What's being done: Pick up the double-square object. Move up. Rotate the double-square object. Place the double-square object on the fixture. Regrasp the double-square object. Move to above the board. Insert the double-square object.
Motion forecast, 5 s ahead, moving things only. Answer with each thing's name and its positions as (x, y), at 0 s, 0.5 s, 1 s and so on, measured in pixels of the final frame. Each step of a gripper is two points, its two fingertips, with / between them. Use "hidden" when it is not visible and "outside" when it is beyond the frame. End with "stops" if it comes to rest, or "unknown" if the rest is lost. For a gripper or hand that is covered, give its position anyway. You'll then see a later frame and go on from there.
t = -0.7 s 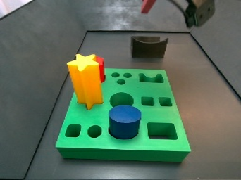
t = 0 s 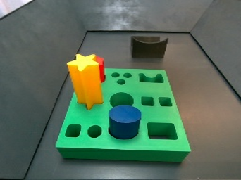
red double-square object: hidden hidden (121, 7) (119, 8) (134, 12) (143, 20) (150, 28) (156, 39) (159, 54) (168, 61) (169, 66)
gripper: outside outside outside outside outside outside (151, 20)/(137, 14) (162, 33)/(149, 25) (157, 47)/(150, 38) (164, 56)/(159, 46) (164, 61)/(161, 51)

